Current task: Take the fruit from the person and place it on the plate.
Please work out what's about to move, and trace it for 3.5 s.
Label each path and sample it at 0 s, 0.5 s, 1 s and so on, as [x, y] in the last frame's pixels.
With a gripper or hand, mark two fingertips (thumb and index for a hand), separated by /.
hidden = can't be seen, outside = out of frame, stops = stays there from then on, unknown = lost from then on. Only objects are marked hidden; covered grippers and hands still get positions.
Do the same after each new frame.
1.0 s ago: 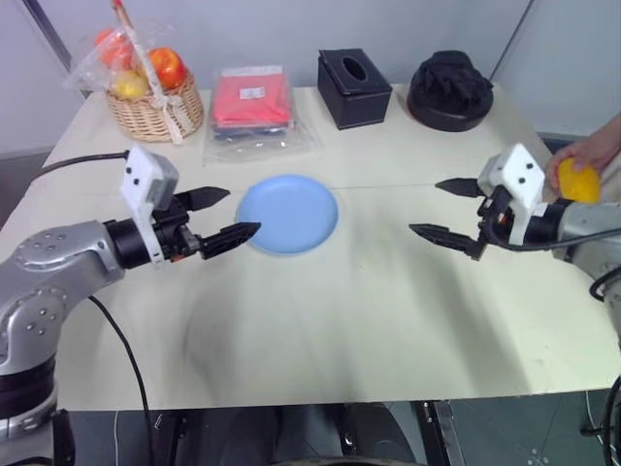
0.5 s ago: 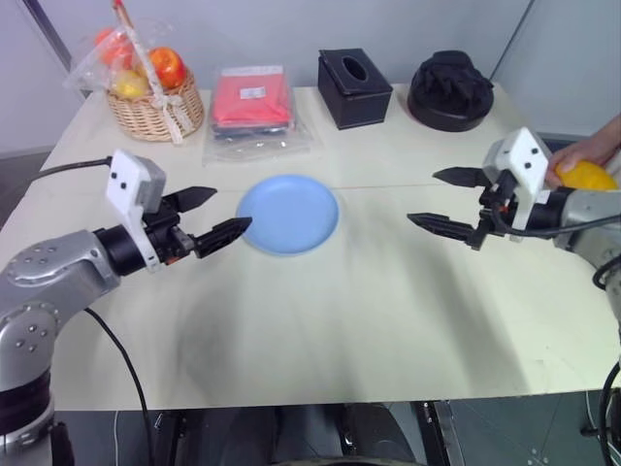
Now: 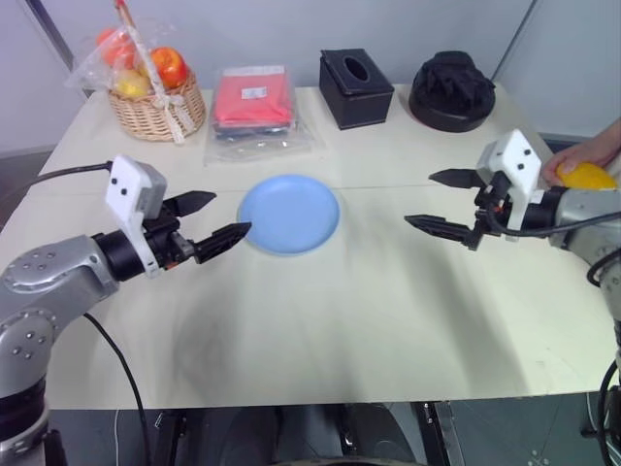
yellow mango: [587, 182] [461, 80] [339, 107] [334, 97] [328, 96] [322, 111] [308, 149] [283, 202]
left gripper: [216, 195]/[252, 224] [216, 195]/[252, 224] [223, 191]/[258, 221] [225, 189]/[259, 220] [223, 190]/[259, 220] [220, 190]/[257, 220] [208, 192]/[247, 222] [181, 200]/[224, 225]
right gripper: [428, 177]/[404, 217] [428, 181]/[404, 220] [423, 100]/[394, 135] [376, 114]/[344, 126] [336, 92]/[305, 115] [323, 108]/[298, 124] [310, 145]/[288, 162] [288, 193]/[270, 213]
person's hand: [561, 172]/[550, 183] [451, 50]/[431, 78] [322, 96]/[310, 95] [316, 84]/[304, 85] [311, 82]/[298, 82] [338, 70]/[323, 67] [423, 81]/[406, 75] [529, 173]/[513, 169]

